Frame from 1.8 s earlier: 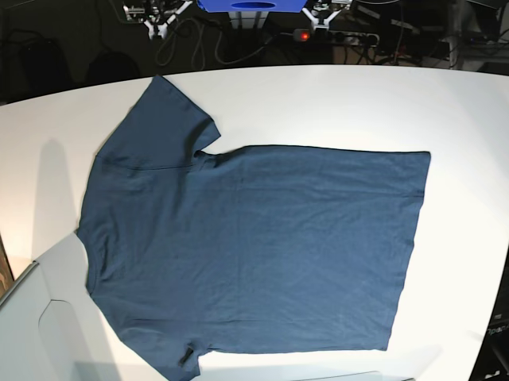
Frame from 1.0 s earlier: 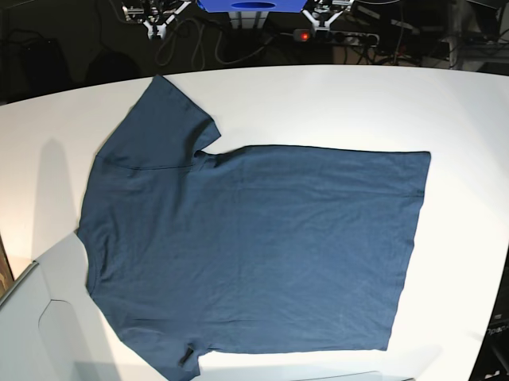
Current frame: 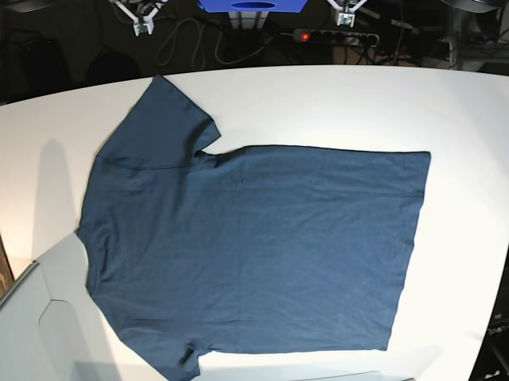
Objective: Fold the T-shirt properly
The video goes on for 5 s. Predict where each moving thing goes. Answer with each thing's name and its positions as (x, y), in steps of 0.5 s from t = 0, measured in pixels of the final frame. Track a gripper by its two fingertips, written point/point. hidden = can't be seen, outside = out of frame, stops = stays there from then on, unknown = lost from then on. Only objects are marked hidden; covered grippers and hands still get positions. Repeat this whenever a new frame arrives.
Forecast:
robot's left gripper: (341, 6)/(341, 6) (362, 35)/(362, 34) (421, 92)/(405, 93) (473, 124)/(456, 129) (462, 131)/(446, 137) (452, 143)/(437, 152) (440, 159)/(426, 167) (439, 156)/(425, 164) (433, 159)/(432, 159) (433, 154)/(432, 155) (433, 150)/(432, 151)
robot's right gripper: (146, 10)/(145, 10) (122, 38)/(121, 38) (99, 76)/(98, 76) (111, 99)/(89, 99) (134, 102)/(112, 104) (134, 103)/(111, 106) (133, 101)/(110, 105) (132, 102)/(110, 105) (132, 103)/(110, 106) (146, 125)/(121, 129) (148, 117)/(123, 121)

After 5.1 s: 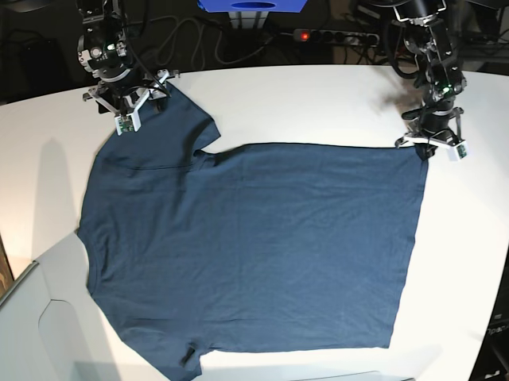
dark blue T-shirt: (240, 237) (241, 234) (242, 229) (242, 222) (241, 217) (241, 216) (240, 217) (240, 235) (242, 247) (244, 253) (246, 257)
robot's left gripper: (433, 150)/(432, 151) (433, 146)/(432, 146) (433, 132)/(432, 133) (427, 118)/(426, 119) (427, 109)/(426, 109) (428, 110)/(427, 110) (432, 128)/(431, 129) (438, 147)/(437, 148) (444, 179)/(443, 179) (441, 195)/(440, 196) (440, 205)/(439, 205)
robot's right gripper: (148, 118)/(123, 122) (131, 123)/(131, 123) (123, 123)/(122, 123) (107, 115)/(106, 115) (101, 109)/(100, 109) (101, 111)/(100, 111) (99, 136)/(98, 136) (94, 181)/(93, 181) (94, 211)/(93, 211) (104, 247)/(103, 247) (105, 266)/(105, 266)

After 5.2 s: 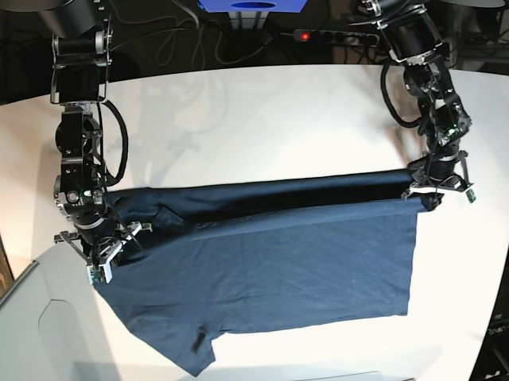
robot's left gripper: (440, 207)/(439, 207) (434, 216)/(433, 217) (435, 216)/(434, 217) (441, 223)/(439, 224) (447, 220)/(438, 226) (444, 195)/(425, 207) (434, 175)/(416, 187) (427, 178)/(419, 183) (422, 179)/(421, 180) stops
robot's right gripper: (106, 269)/(106, 269) (108, 273)/(107, 273) (108, 271)/(107, 271) (108, 264)/(108, 264) (109, 259)/(106, 259) (116, 263)/(89, 264) (113, 253)/(86, 255) (101, 259)/(73, 261) (79, 248)/(52, 247) (54, 240)/(28, 238) (52, 230)/(27, 227)

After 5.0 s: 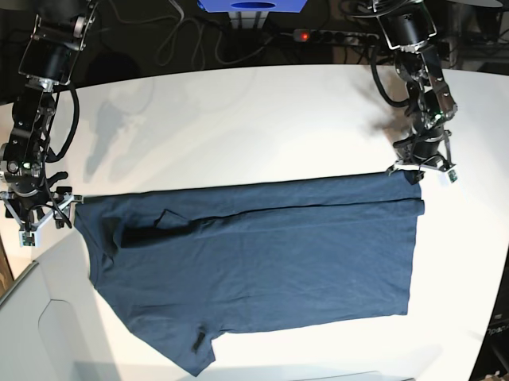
dark blue T-shirt: (247, 259) (247, 259) (247, 259) (247, 259) (245, 257) (243, 255) (243, 246) (243, 237) (243, 234) (244, 238) (242, 242)
robot's left gripper: (423, 179)/(422, 180) (423, 179)/(422, 180) (423, 179)/(422, 180) (423, 179)/(422, 179) (423, 179)/(422, 179) (422, 176)/(421, 177) (426, 169)/(425, 170) (432, 162)/(431, 162) (446, 174)/(445, 174) (444, 184)/(443, 184) (454, 192)/(452, 193)
robot's right gripper: (51, 230)/(27, 227) (63, 223)/(40, 220) (75, 234)/(51, 233) (85, 216)/(63, 215) (79, 215)/(72, 215) (75, 210)/(74, 210) (70, 205)/(68, 205) (63, 199)/(62, 199) (59, 211)/(57, 212) (56, 217)/(54, 217) (53, 206)/(51, 206)

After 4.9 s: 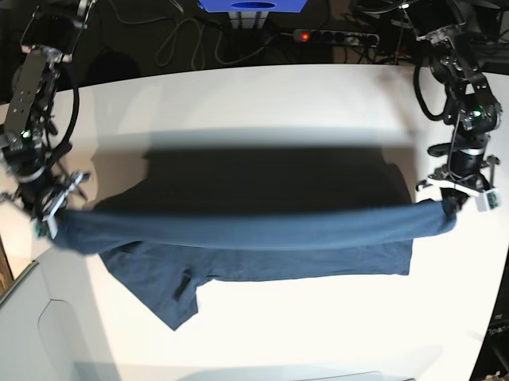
dark blue T-shirt: (243, 247) (238, 210) (238, 194) (238, 181) (238, 177) stops
robot's left gripper: (461, 204)/(460, 205) (434, 145)/(433, 146) (431, 119)/(430, 120) (430, 99)/(428, 100) (430, 99)/(429, 99) (430, 99)/(429, 99) (438, 101)/(421, 106) (467, 113)/(444, 123) (481, 189)/(460, 202) (435, 236)/(415, 246) (427, 240)/(409, 248)
robot's right gripper: (48, 224)/(47, 224) (50, 179)/(48, 180) (55, 151)/(53, 152) (59, 137)/(57, 137) (59, 129)/(57, 130) (60, 129)/(58, 129) (69, 127)/(48, 131) (57, 136)/(32, 139) (55, 177)/(29, 178) (59, 176)/(33, 178) (57, 182)/(31, 183)

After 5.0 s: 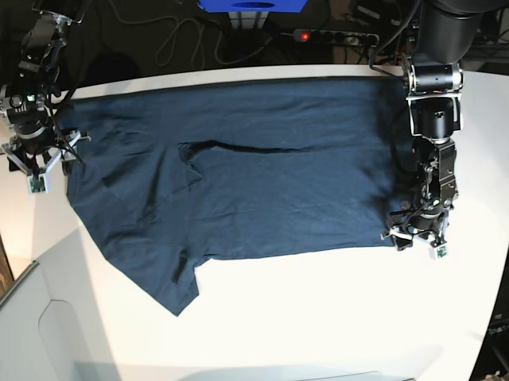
dark blue T-shirt: (237, 175) (237, 175) (237, 175) (237, 175) (237, 174) (235, 167) (231, 154) (230, 146) stops
robot's left gripper: (427, 240)/(409, 248) (417, 243)/(417, 243) (419, 235)/(419, 235) (419, 235)/(419, 236) (416, 240)/(415, 241) (431, 233)/(430, 233) (423, 201)/(423, 201) (422, 180)/(422, 180) (425, 179)/(419, 181) (433, 182)/(416, 188) (433, 189)/(417, 196)
robot's right gripper: (57, 182)/(31, 183) (78, 241)/(54, 239) (115, 278)/(94, 277) (109, 260)/(97, 260) (107, 256)/(106, 256) (76, 252)/(75, 252) (77, 233)/(76, 233) (72, 216)/(70, 216) (77, 208)/(65, 209) (80, 222)/(56, 223) (80, 222)/(57, 223)

